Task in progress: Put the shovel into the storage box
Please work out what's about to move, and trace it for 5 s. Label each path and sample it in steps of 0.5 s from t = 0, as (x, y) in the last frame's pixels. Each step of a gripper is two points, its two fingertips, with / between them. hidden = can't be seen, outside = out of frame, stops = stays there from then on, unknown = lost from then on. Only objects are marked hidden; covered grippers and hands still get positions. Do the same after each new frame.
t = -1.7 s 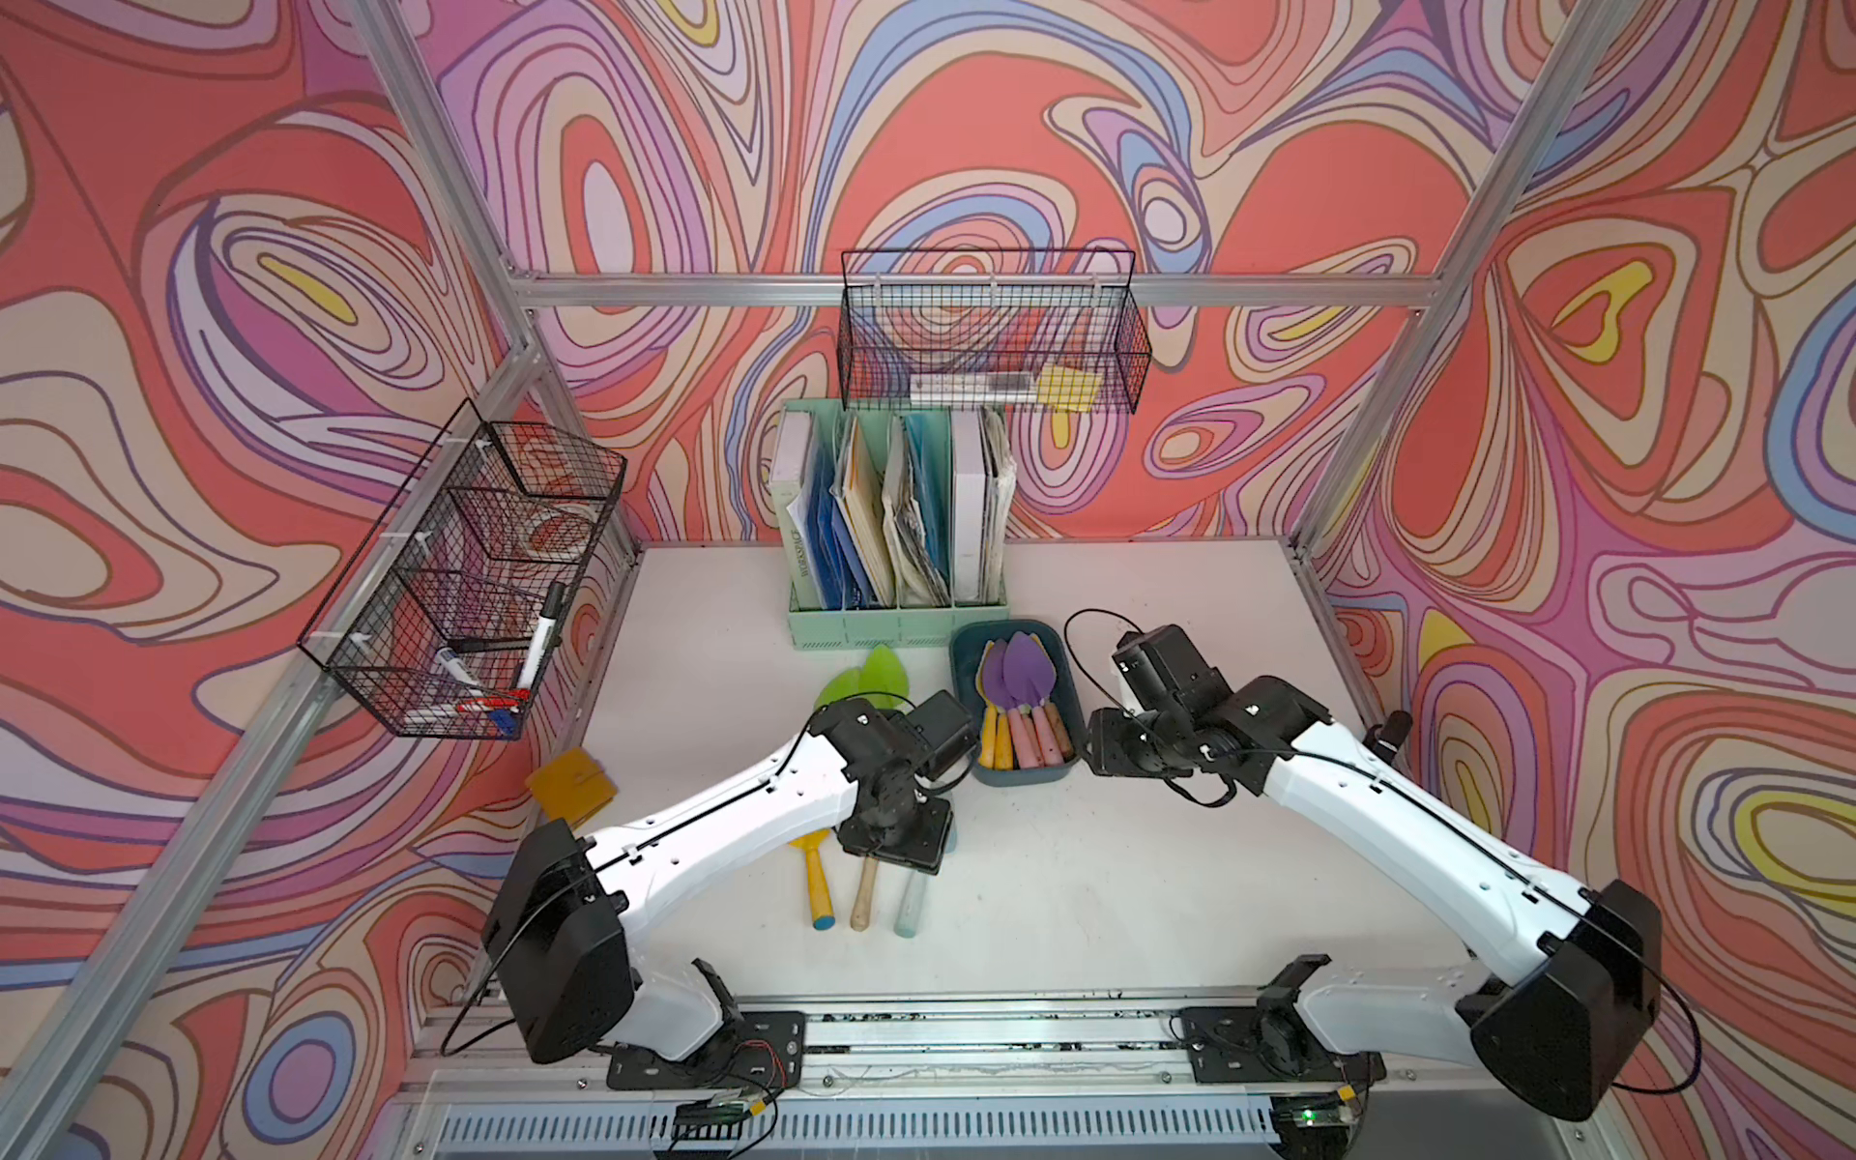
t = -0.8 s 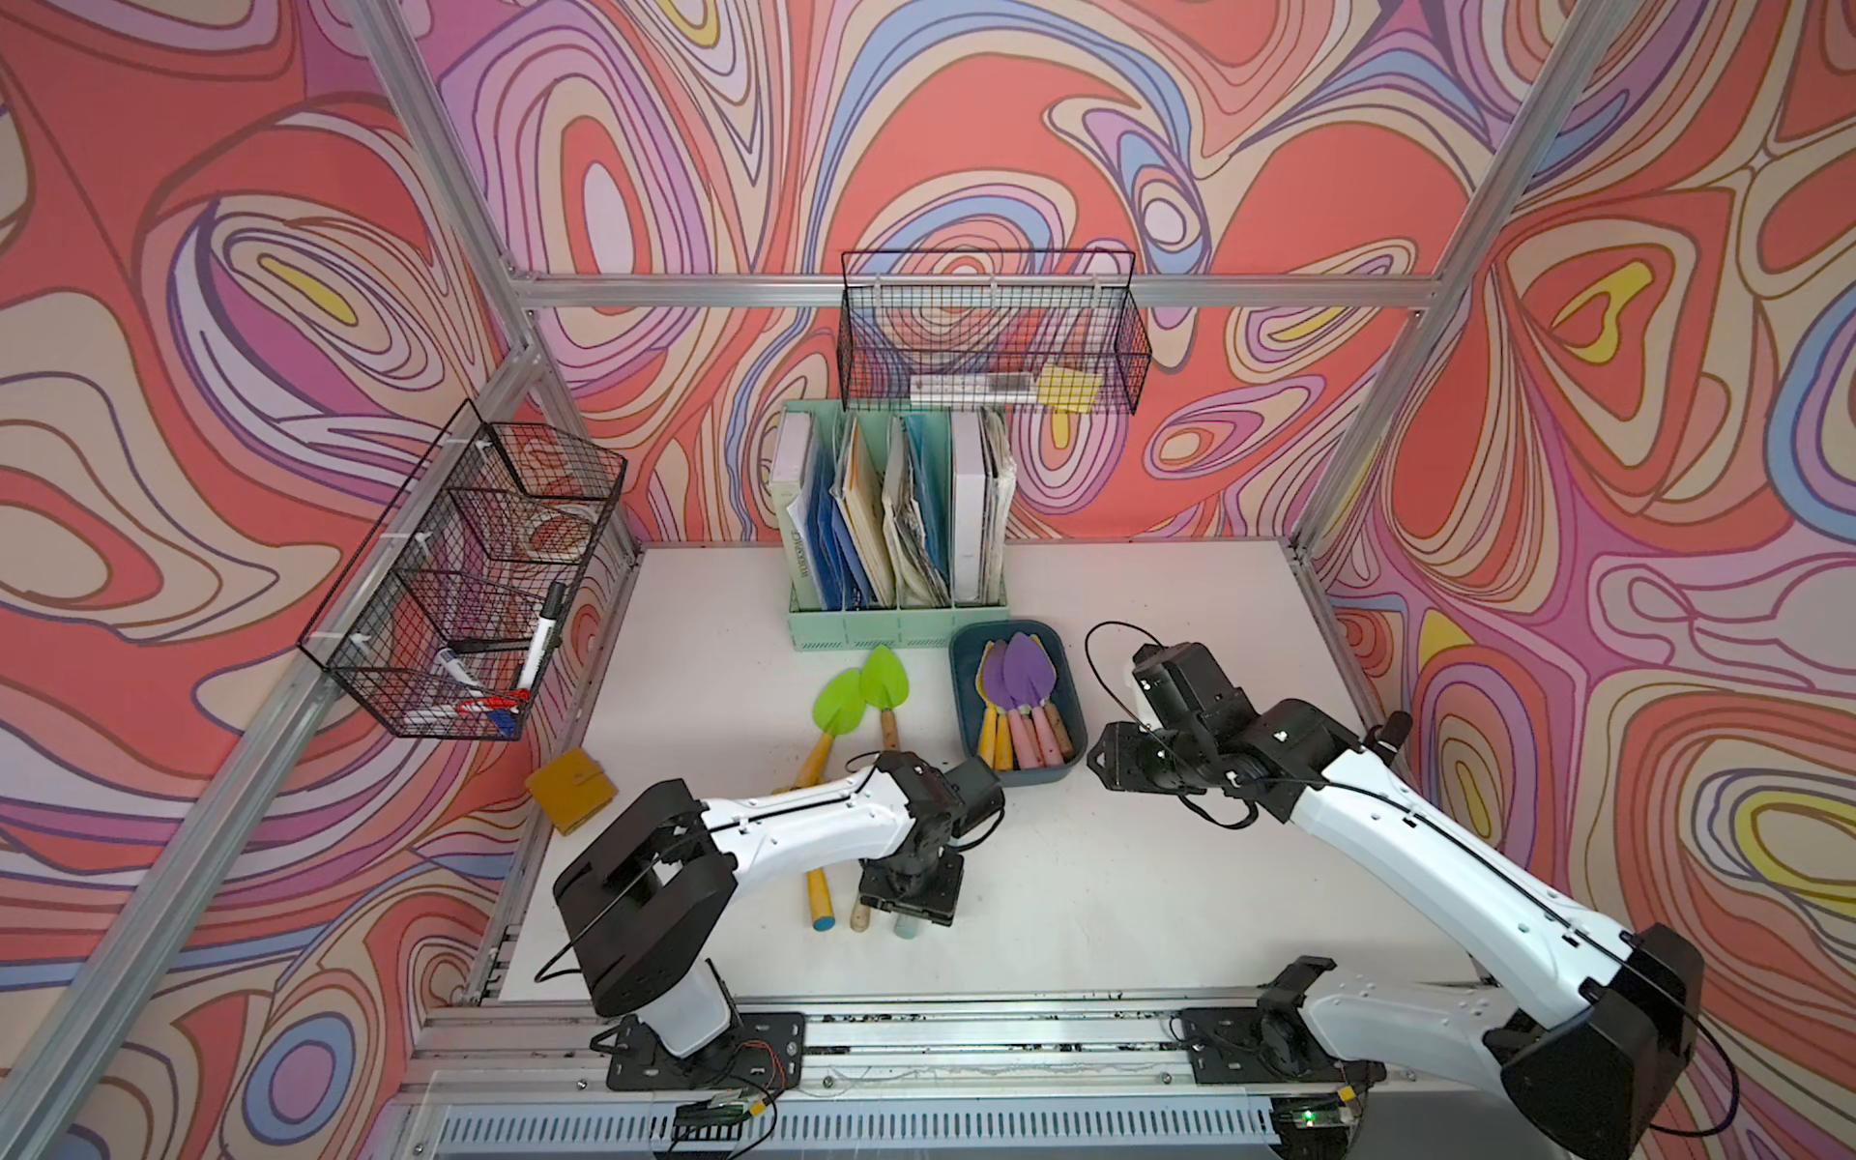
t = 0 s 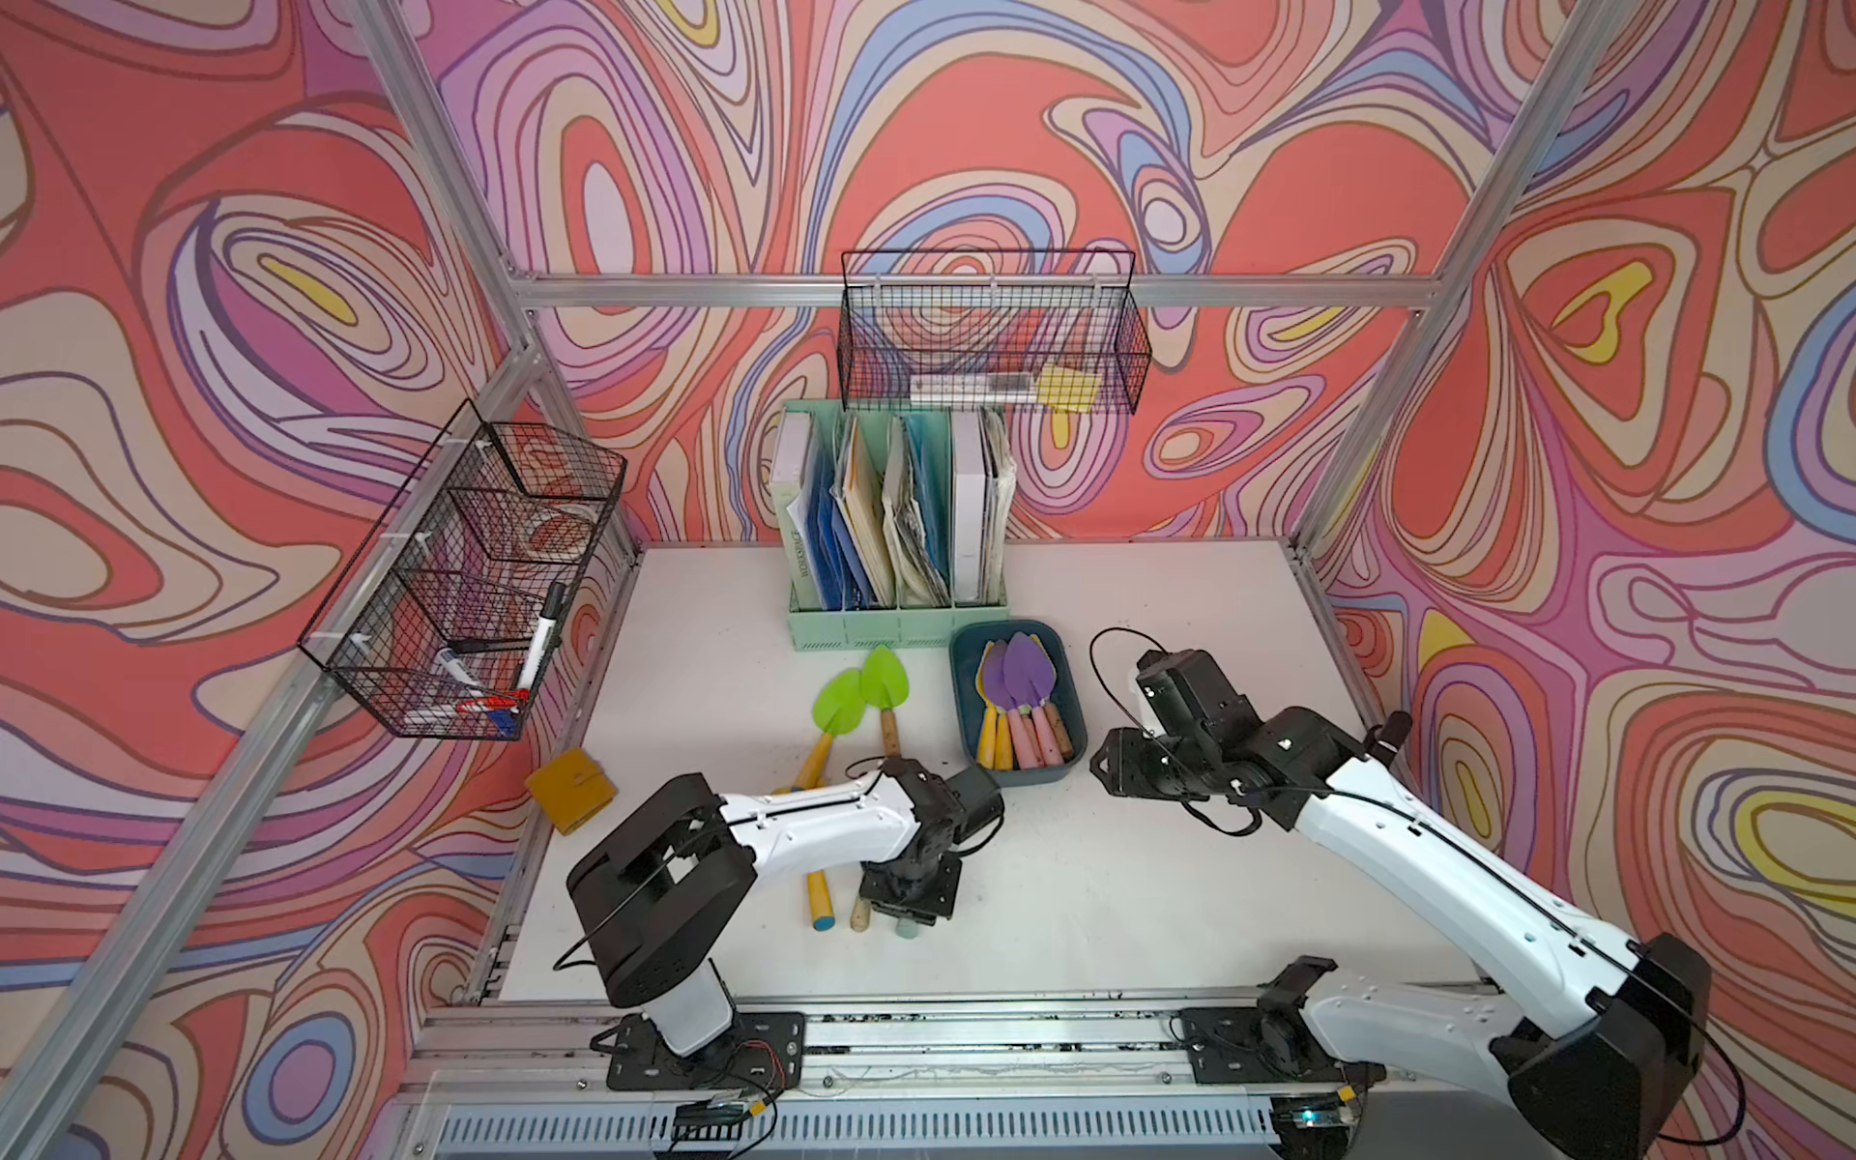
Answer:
light blue shovel: (922, 855) hidden hidden hidden hidden hidden (998, 742) (1009, 708) (996, 699) stops
robot's left gripper: (903, 914)/(921, 918) (917, 871)/(938, 875) (949, 821)/(971, 825) (979, 802)/(1000, 807) (982, 804)/(1003, 808) (985, 801)/(1006, 805) (972, 789)/(1050, 803) (966, 766)/(1047, 783) (932, 741)/(1007, 747) stops
robot's right gripper: (1095, 765)/(1131, 769) (1093, 763)/(1129, 767) (1038, 720)/(1067, 724) (1017, 709)/(1045, 713) (1020, 708)/(1038, 711) (1029, 705)/(1036, 706) (1029, 702)/(1032, 703) (1034, 674)/(1038, 675) (1012, 662)/(1014, 661) stops

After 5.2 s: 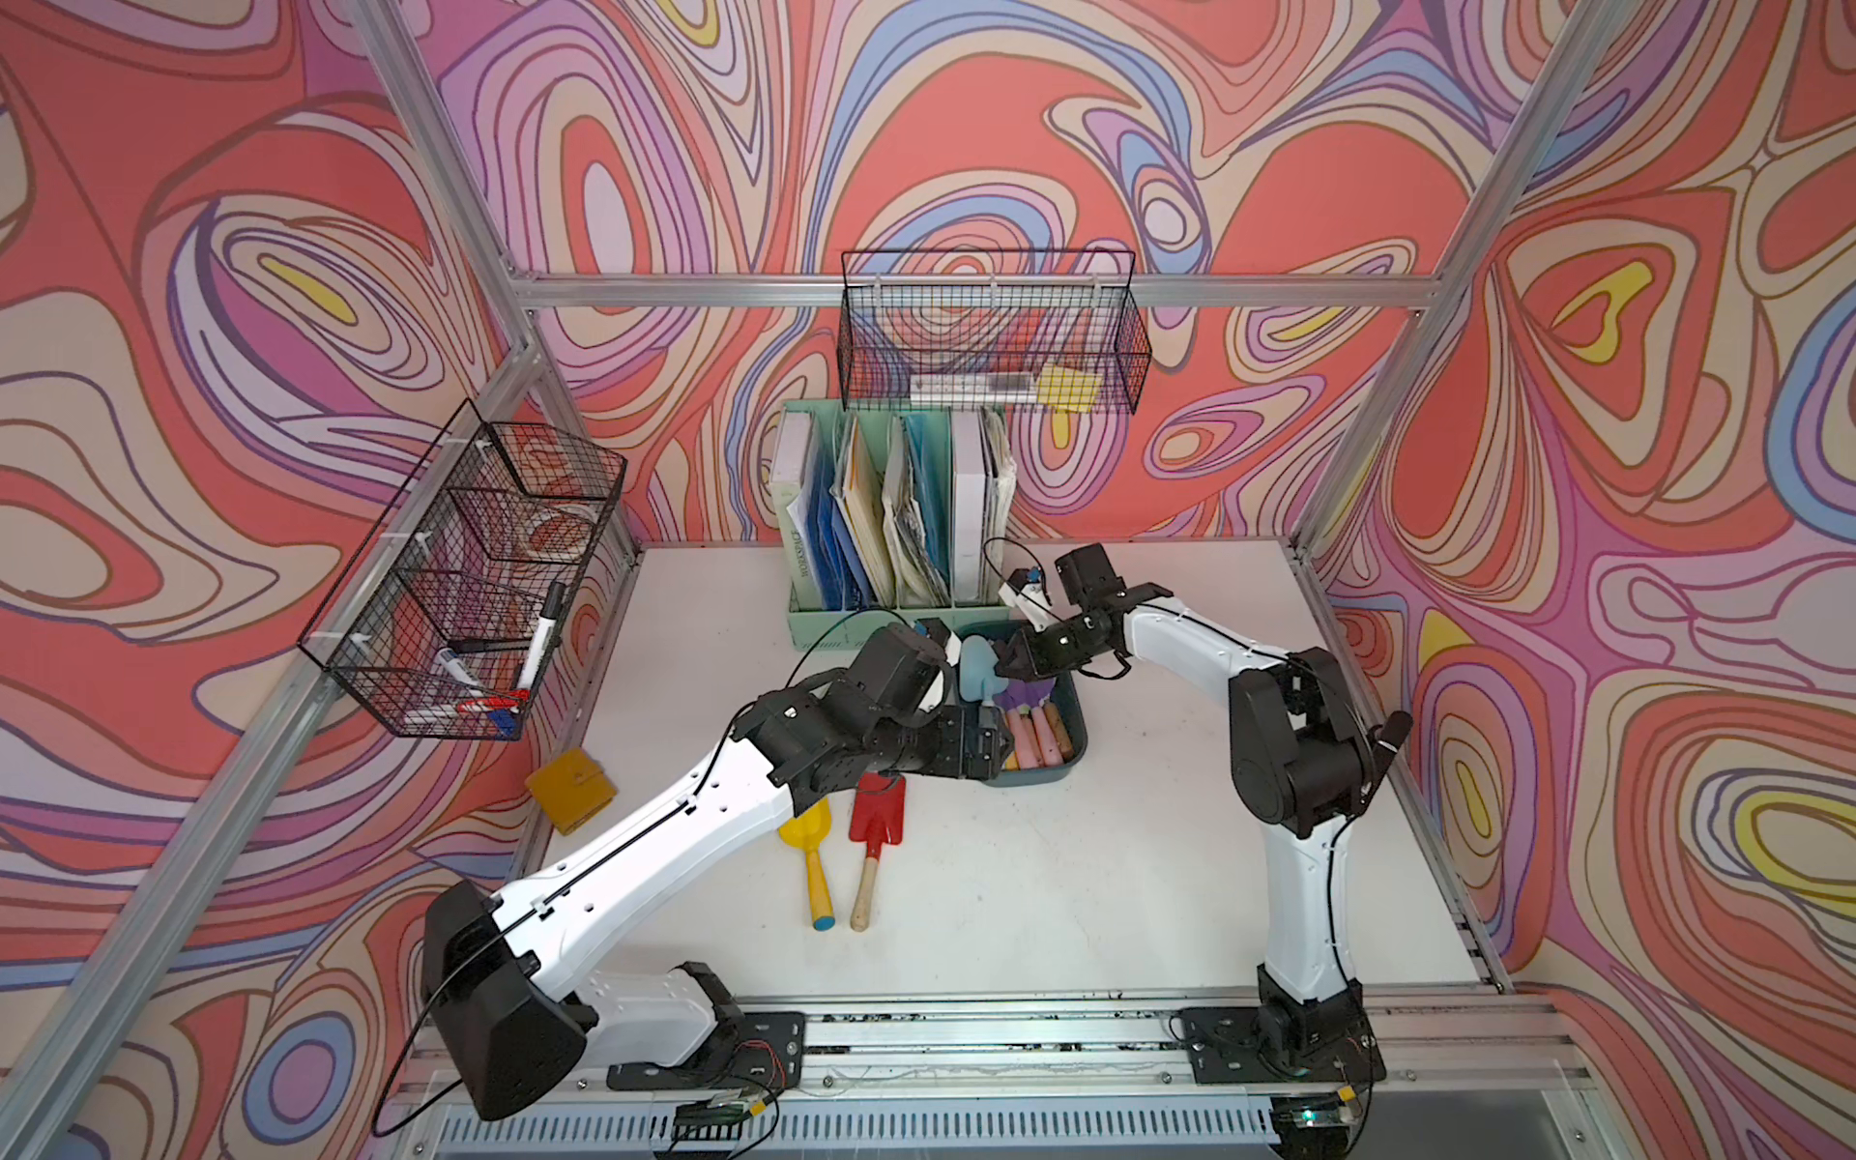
green shovel with wooden handle: hidden hidden hidden hidden hidden hidden (885, 702) (886, 702) (890, 702) (915, 682) (963, 696)
robot's left gripper: (937, 739)/(1012, 744) (942, 743)/(1016, 746) (939, 748)/(1014, 751) (927, 745)/(1004, 747) (882, 742)/(959, 737) (858, 743)/(923, 742) (863, 747)/(916, 743) (880, 746)/(906, 745) (885, 743)/(901, 742) (906, 717)/(924, 715) (941, 733)/(959, 734)
robot's right gripper: (998, 670)/(1001, 670) (998, 676)/(1000, 676) (998, 680)/(1008, 679) (999, 682)/(1017, 681) (1013, 659)/(1034, 656) (1042, 657)/(1060, 655) (1056, 673)/(1071, 672) (1058, 674)/(1073, 673) (1060, 675)/(1074, 674) (1046, 665)/(1062, 666) (1007, 666)/(1026, 669)

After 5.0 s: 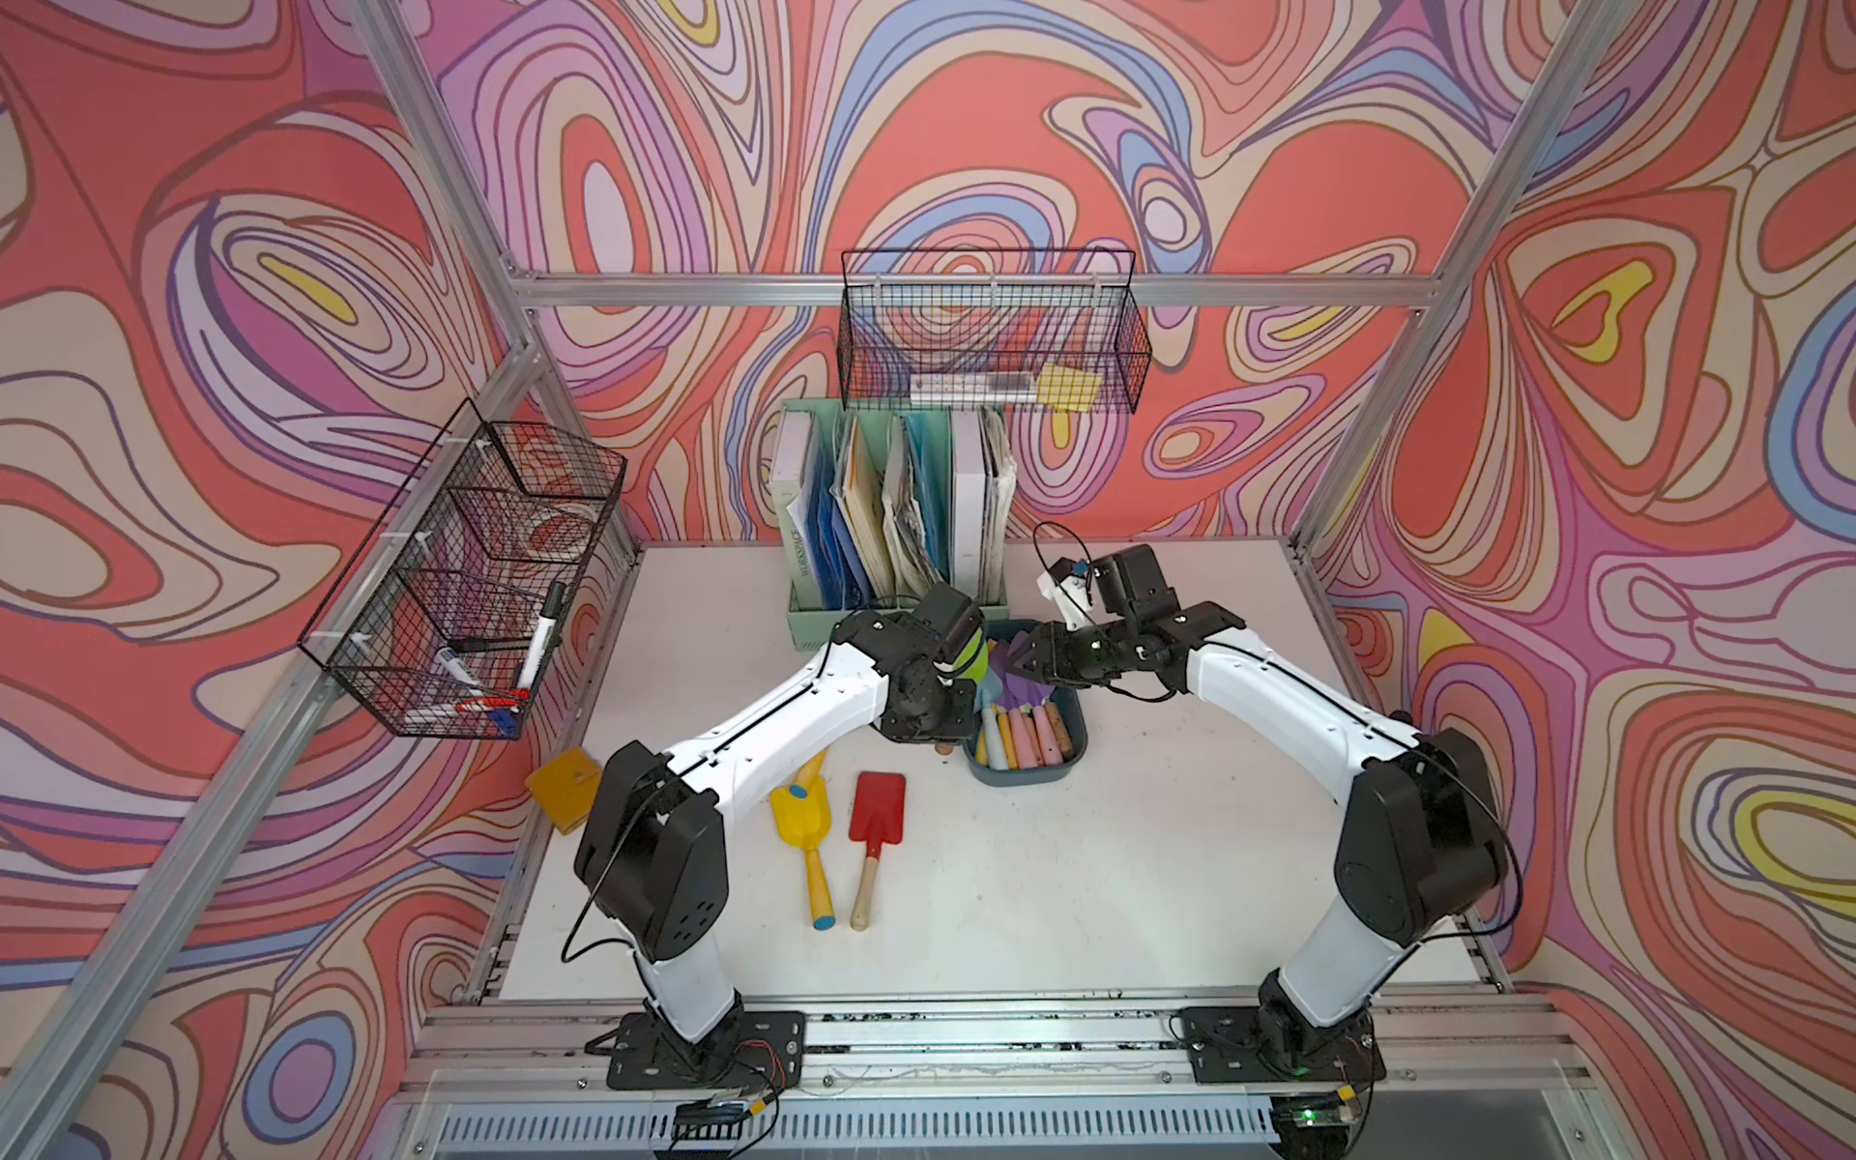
green shovel with wooden handle: (963, 696) (966, 693) (971, 690) (974, 690) (979, 683) (994, 681) (1012, 684) (1013, 691) stops
robot's left gripper: (941, 733)/(959, 734) (947, 734)/(966, 734) (954, 732)/(972, 732) (938, 726)/(1002, 723) stops
robot's right gripper: (1007, 666)/(1026, 669) (987, 654)/(1007, 658) (982, 650)/(992, 653) (979, 645)/(982, 646) (983, 645)/(986, 646) (1009, 643)/(1012, 643) (1022, 654)/(1024, 654) (1021, 660)/(1024, 660) (1018, 672)/(1021, 673) stops

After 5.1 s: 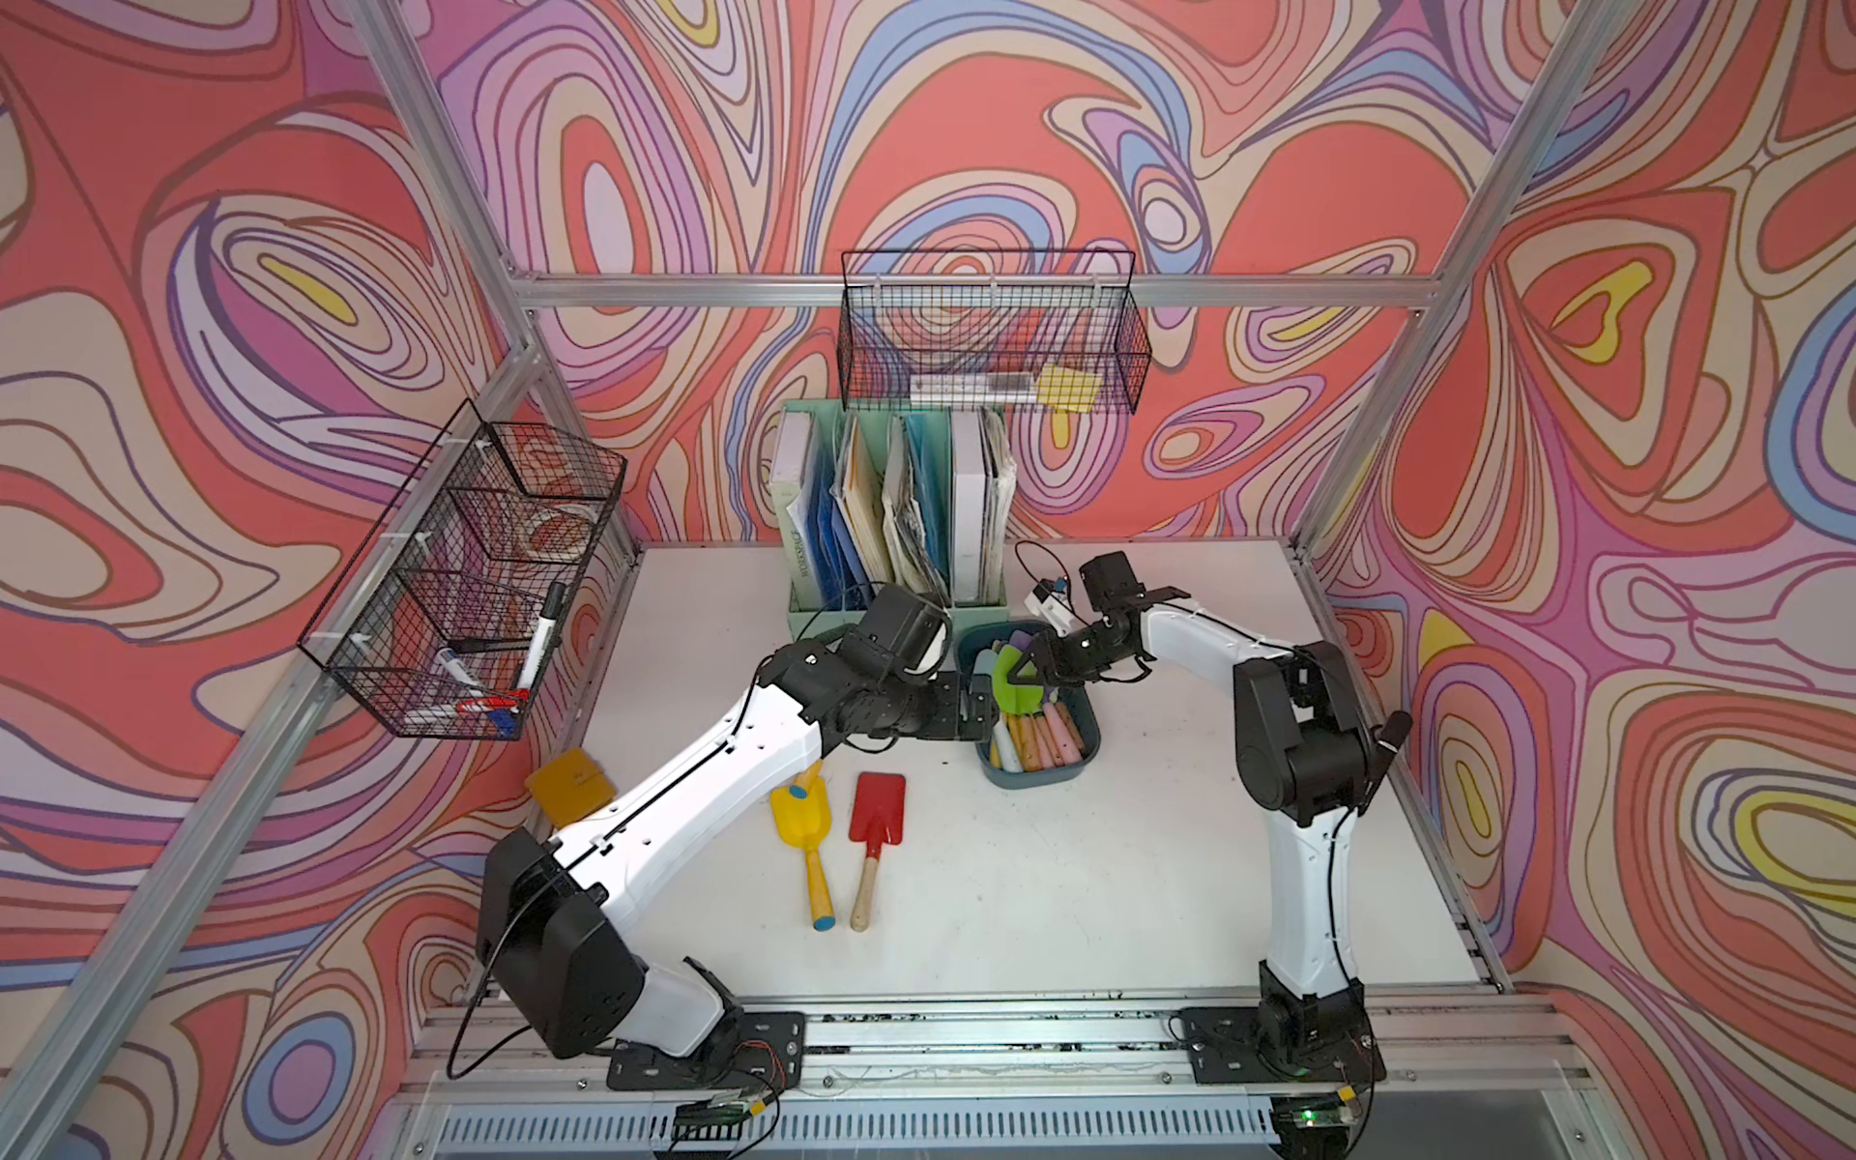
robot's left gripper: (924, 715)/(998, 716) (921, 719)/(995, 720) (882, 730)/(960, 728) (794, 761)/(868, 746) (779, 780)/(847, 766) (781, 767)/(840, 755) (792, 767)/(839, 758) (799, 770)/(836, 764) (810, 747)/(831, 744) (813, 742)/(828, 740) (820, 729)/(836, 727)
robot's right gripper: (1011, 679)/(1027, 680) (1020, 671)/(1040, 673) (1032, 656)/(1055, 658) (1051, 621)/(1073, 622) (1057, 647)/(1078, 649) stops

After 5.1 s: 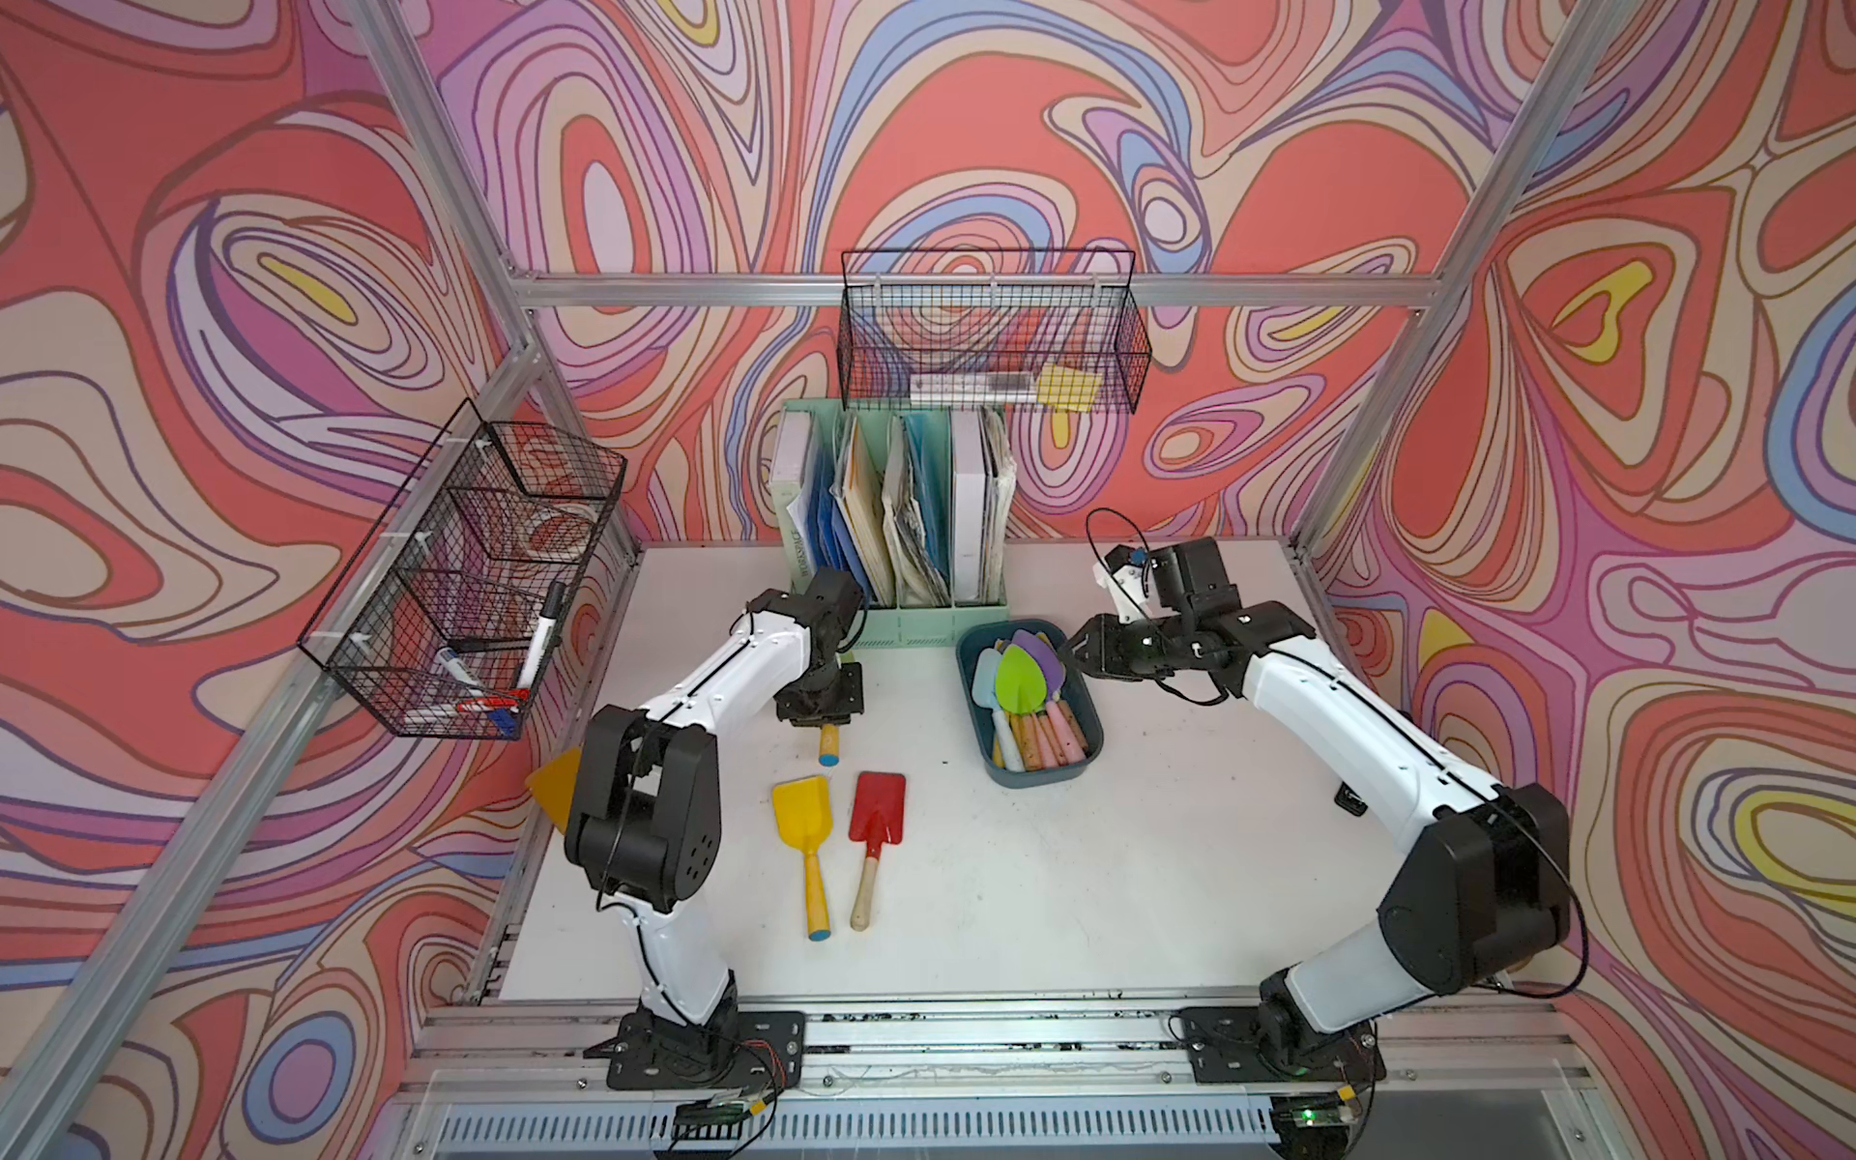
green shovel with yellow handle: (832, 696) (896, 704) (919, 705) (926, 704) (929, 701) (961, 681) (1016, 655) (1033, 660) (1035, 674) (1035, 684) (1035, 691)
robot's left gripper: (824, 723)/(840, 722) (880, 729)/(896, 728) (907, 732)/(923, 731) (915, 732)/(930, 731) (916, 730)/(938, 729) (895, 712)/(969, 706) stops
robot's right gripper: (1059, 655)/(1077, 658) (973, 667)/(989, 669) (945, 662)/(960, 667) (938, 668)/(952, 673) (941, 666)/(944, 667) (949, 653)/(951, 654) (1046, 603)/(1048, 603) (1041, 630)/(1043, 629) (1040, 642)/(1042, 642) (1040, 657)/(1043, 657) (1041, 662)/(1045, 662)

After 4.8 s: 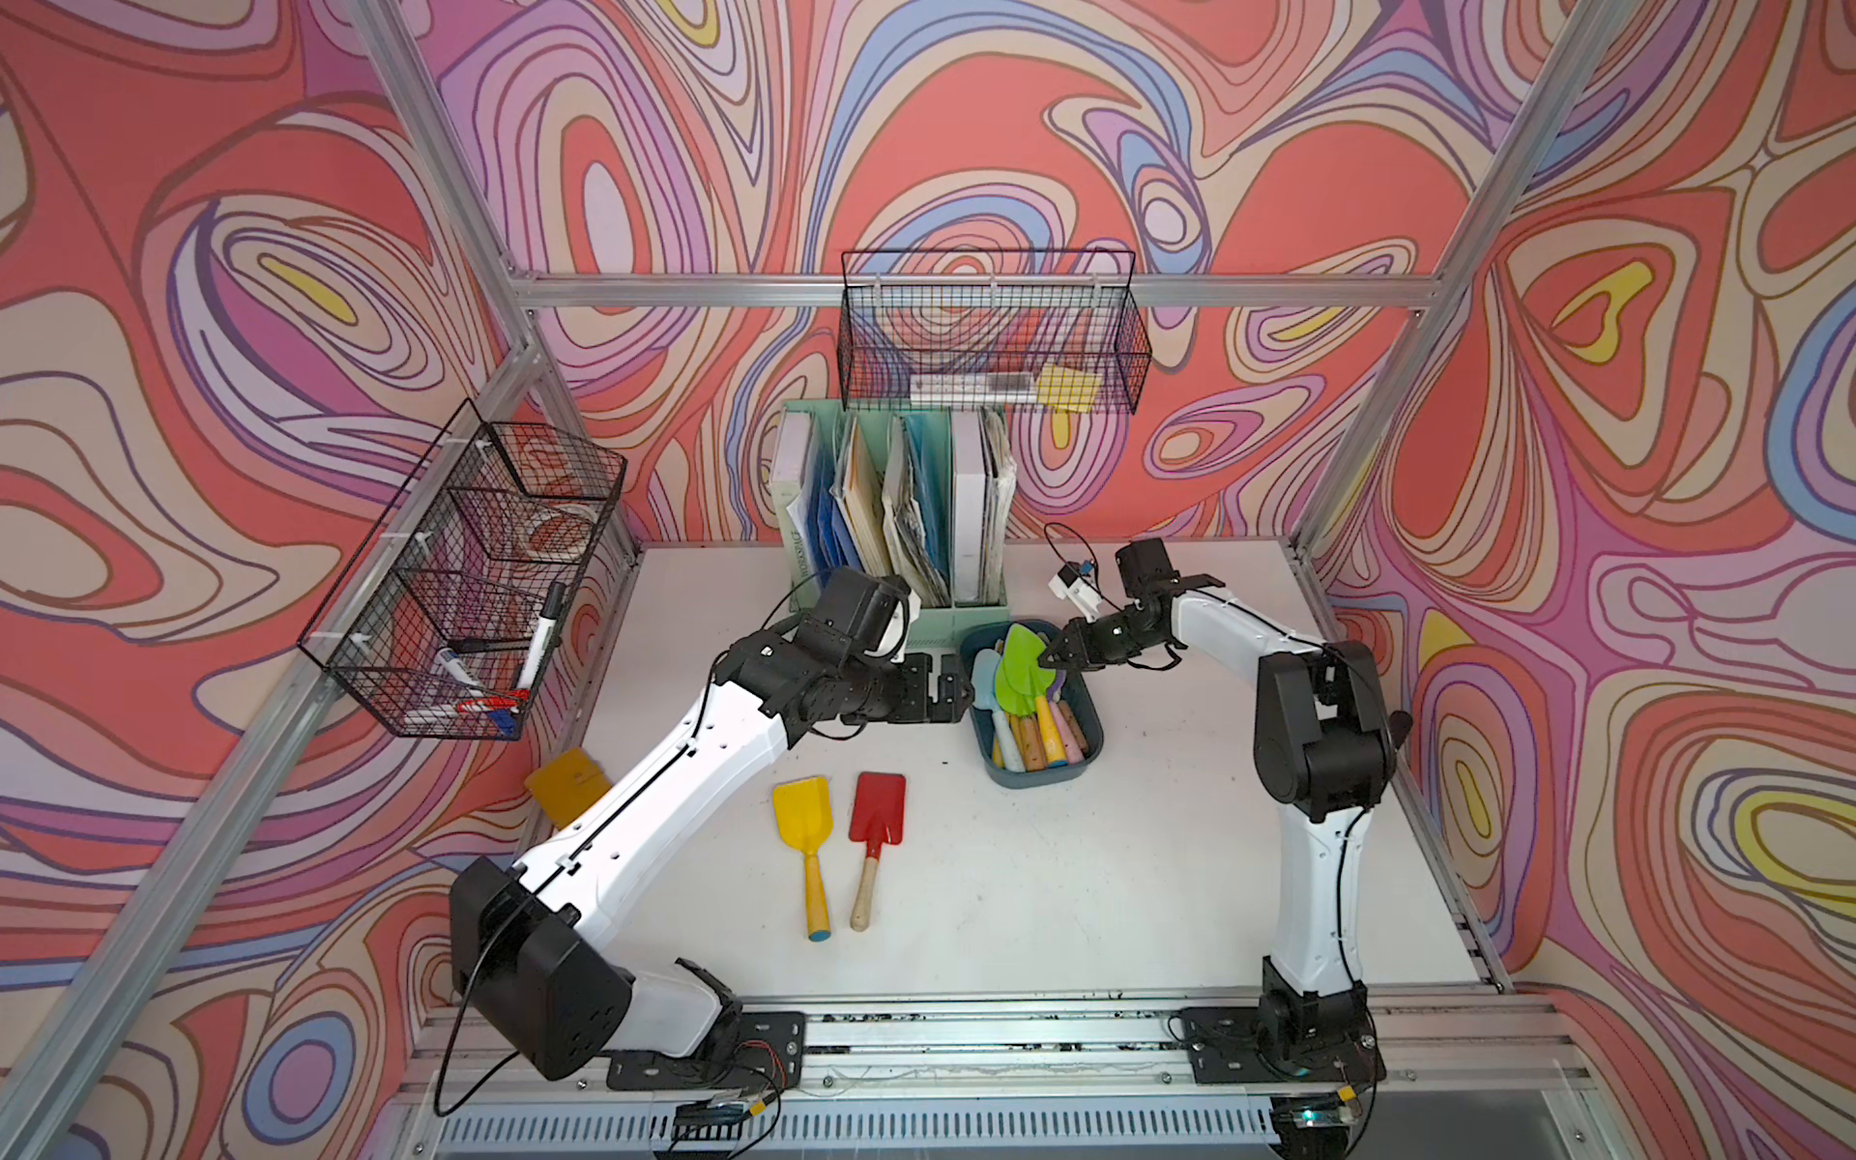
red shovel with wooden handle: (873, 847) (873, 847) (873, 847) (873, 847) (873, 847) (873, 847) (873, 847) (874, 846) (894, 822) (939, 768) (965, 755)
robot's left gripper: (902, 700)/(973, 696) (902, 700)/(973, 697) (898, 705)/(971, 700) (868, 804)/(946, 799) (819, 896)/(900, 887) (836, 898)/(900, 891) (846, 900)/(892, 897) (860, 903)/(875, 902) (886, 863)/(902, 863) (930, 807)/(946, 806) (955, 801)/(971, 801)
robot's right gripper: (1042, 662)/(1044, 662) (1039, 663)/(1050, 663) (1051, 653)/(1068, 653) (1079, 631)/(1098, 631) (1051, 682)/(1071, 680) (1044, 710)/(1061, 709) (1045, 720)/(1061, 720) (1046, 719)/(1061, 719) (1042, 713)/(1057, 713) (1008, 696)/(1026, 700) (977, 705)/(995, 709)

